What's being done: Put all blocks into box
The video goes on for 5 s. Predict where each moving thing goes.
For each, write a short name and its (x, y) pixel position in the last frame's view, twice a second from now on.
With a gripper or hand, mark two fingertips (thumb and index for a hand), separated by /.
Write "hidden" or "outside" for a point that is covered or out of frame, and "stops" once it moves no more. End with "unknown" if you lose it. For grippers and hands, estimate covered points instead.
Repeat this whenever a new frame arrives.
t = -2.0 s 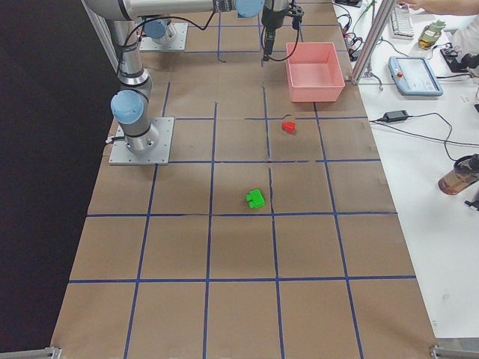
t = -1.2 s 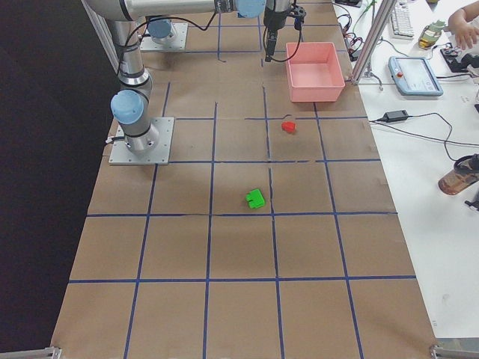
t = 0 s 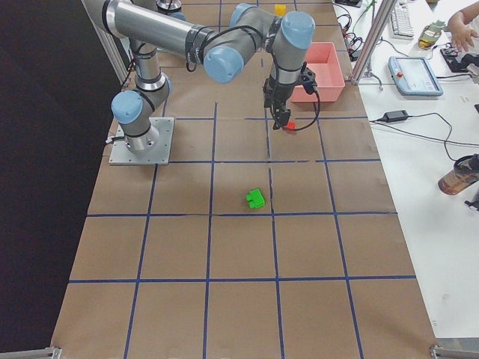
green block: (255, 199) (255, 199) (255, 199) (255, 199) (255, 199) (255, 199) (257, 197) (279, 174) (294, 144) (301, 109) (306, 84)
blue block: hidden hidden (245, 13) (246, 12) (247, 10) (254, 6) (265, 2) (289, 11) hidden hidden hidden
robot's left gripper: outside (247, 4)/(247, 11) (244, 10)/(245, 17) (246, 13)/(246, 18) (248, 14)/(248, 15) (252, 12)/(252, 13) (267, 7)/(267, 8) (288, 14)/(289, 15) (309, 31)/(310, 32) (309, 42)/(311, 45) (309, 28)/(312, 35)
robot's right gripper: (267, 108)/(275, 129) (258, 148)/(267, 169) (253, 179)/(260, 199) (249, 186)/(255, 206) (247, 190)/(253, 210) (248, 195)/(252, 209) (251, 194)/(256, 208) (273, 177)/(279, 190) (294, 132)/(300, 145) (298, 96)/(301, 108) (299, 81)/(300, 93)

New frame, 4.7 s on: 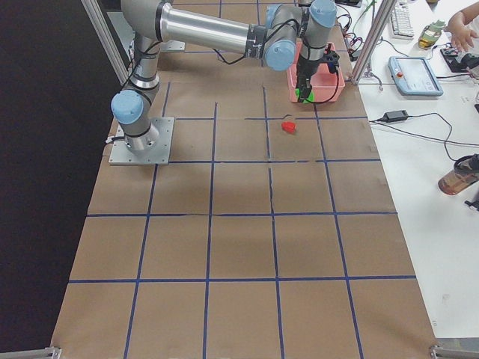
green block: (305, 95) (307, 76) (306, 73) (303, 77) (299, 82) (298, 84) (298, 84) hidden hidden hidden hidden
yellow block: hidden hidden hidden hidden hidden hidden (282, 12) (290, 16) (298, 21) (298, 35) (298, 51)
robot's left gripper: (308, 40)/(312, 45) (306, 18)/(310, 25) (293, 3)/(296, 11) outside/(285, 4) (285, 0)/(280, 8) (283, 8)/(280, 14) (282, 11)/(281, 14) (287, 11)/(287, 14) (298, 20)/(300, 23) (305, 36)/(308, 38) (302, 44)/(306, 47)
robot's right gripper: (298, 90)/(300, 101) (301, 72)/(301, 83) (302, 61)/(302, 71) (301, 66)/(301, 76) (304, 61)/(304, 74) (304, 59)/(306, 73) (299, 80)/(300, 95) (293, 101)/(290, 116) (292, 114)/(289, 128) (290, 118)/(288, 130) (289, 121)/(288, 129)

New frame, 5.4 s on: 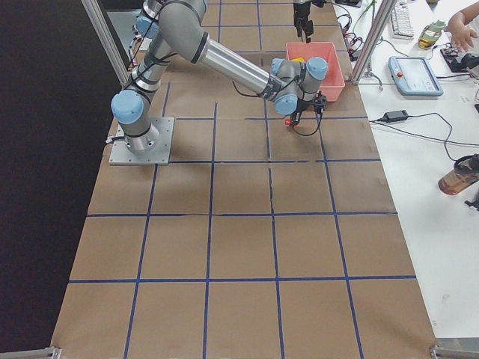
red block: (291, 122) (303, 95) (315, 69) (312, 71) (308, 75) (313, 79) (318, 84) stops
person's hand: (477, 37)/(473, 46) (477, 37)/(473, 46) (477, 37)/(473, 46) (470, 38)/(465, 46) (461, 40)/(456, 47) (458, 39)/(455, 46) (457, 39)/(454, 44) stops
robot's left gripper: (301, 38)/(309, 43) (296, 25)/(303, 32) (283, 4)/(287, 13) outside outside outside outside stops
robot's right gripper: (292, 121)/(291, 126) (309, 102)/(308, 107) (317, 68)/(317, 73) (312, 63)/(311, 68) (309, 70)/(308, 81) (308, 70)/(308, 83) (306, 69)/(311, 82) (307, 62)/(313, 76) (295, 56)/(300, 71) (272, 51)/(275, 66) (267, 48)/(268, 62)

